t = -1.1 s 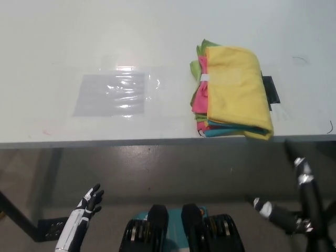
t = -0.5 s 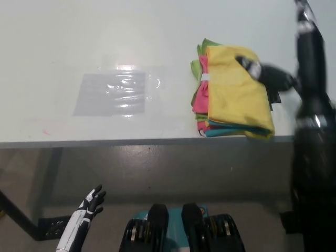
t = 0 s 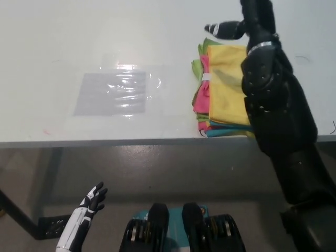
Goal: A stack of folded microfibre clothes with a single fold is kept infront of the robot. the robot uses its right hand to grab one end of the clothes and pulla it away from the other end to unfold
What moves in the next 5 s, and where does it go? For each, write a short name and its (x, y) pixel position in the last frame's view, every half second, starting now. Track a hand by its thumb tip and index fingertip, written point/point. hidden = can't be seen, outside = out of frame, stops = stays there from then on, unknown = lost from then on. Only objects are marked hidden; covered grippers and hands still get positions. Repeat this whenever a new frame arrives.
stack of coloured microfibre cloths: (232, 91) (232, 91) (232, 91) (232, 92) (233, 93) (241, 94) (256, 95) (266, 102) stops
left robot hand: (103, 206)/(102, 183) (104, 205)/(104, 183) (108, 198)/(107, 181) (110, 196)/(109, 181) (112, 203)/(109, 185) (113, 208)/(108, 190) (112, 211)/(108, 193) (112, 215)/(109, 201) (113, 216)/(106, 197) (109, 205)/(105, 186) (110, 199)/(107, 178)
right robot hand: (205, 28)/(239, 0) (209, 76)/(231, 33) (208, 86)/(231, 47) (220, 78)/(244, 52) (240, 73)/(262, 58) (267, 78)/(285, 62) (306, 84)/(320, 70) outside outside (233, 182)/(272, 119) (228, 201)/(260, 143)

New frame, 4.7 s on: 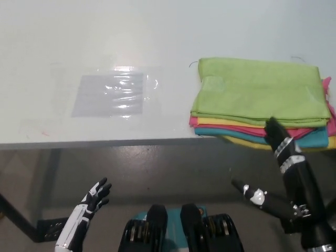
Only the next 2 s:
left robot hand: (108, 200)/(106, 178) (111, 198)/(108, 177) (112, 194)/(109, 172) (110, 190)/(108, 169) (108, 185)/(106, 164)
right robot hand: (233, 182)/(272, 119) (225, 215)/(253, 160) (222, 227)/(240, 173) (219, 228)/(237, 172) (218, 222)/(235, 166)

